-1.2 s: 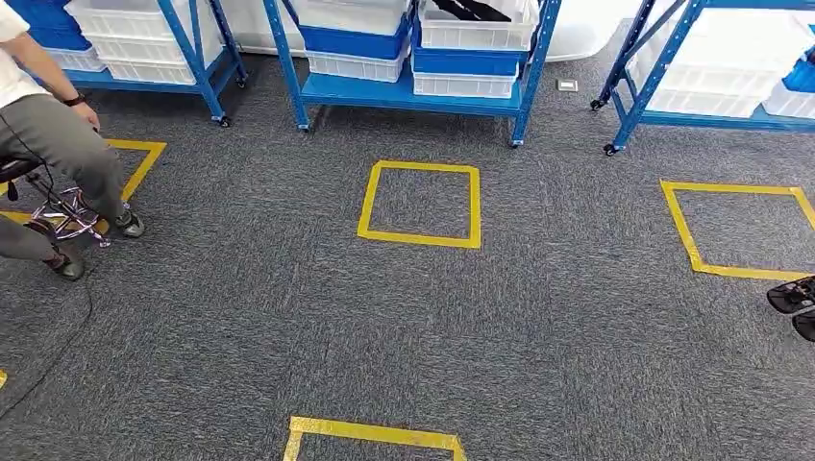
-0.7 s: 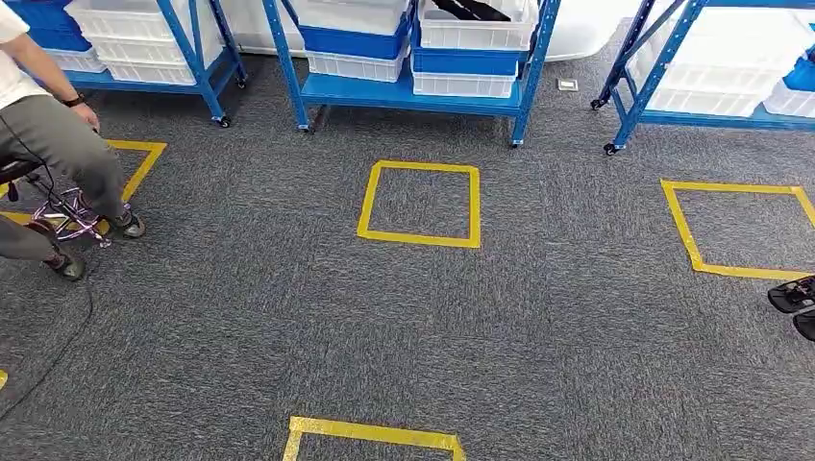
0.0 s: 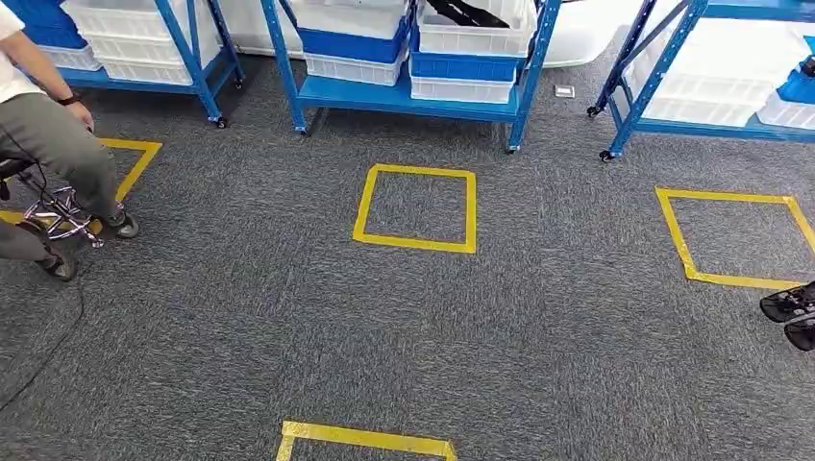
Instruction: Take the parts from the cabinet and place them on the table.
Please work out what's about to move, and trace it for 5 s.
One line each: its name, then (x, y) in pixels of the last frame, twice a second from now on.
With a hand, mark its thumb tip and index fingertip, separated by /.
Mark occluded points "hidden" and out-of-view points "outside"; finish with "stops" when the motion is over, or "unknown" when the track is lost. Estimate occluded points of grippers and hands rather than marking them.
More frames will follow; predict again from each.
human hand: (83, 129)/(93, 131) (65, 145)/(75, 149) (65, 143)/(75, 146) (52, 150)/(62, 154) (47, 160)/(57, 166) (30, 177)/(42, 182) (19, 182)/(30, 187) (15, 199)/(27, 202) (8, 206)/(19, 209) outside outside

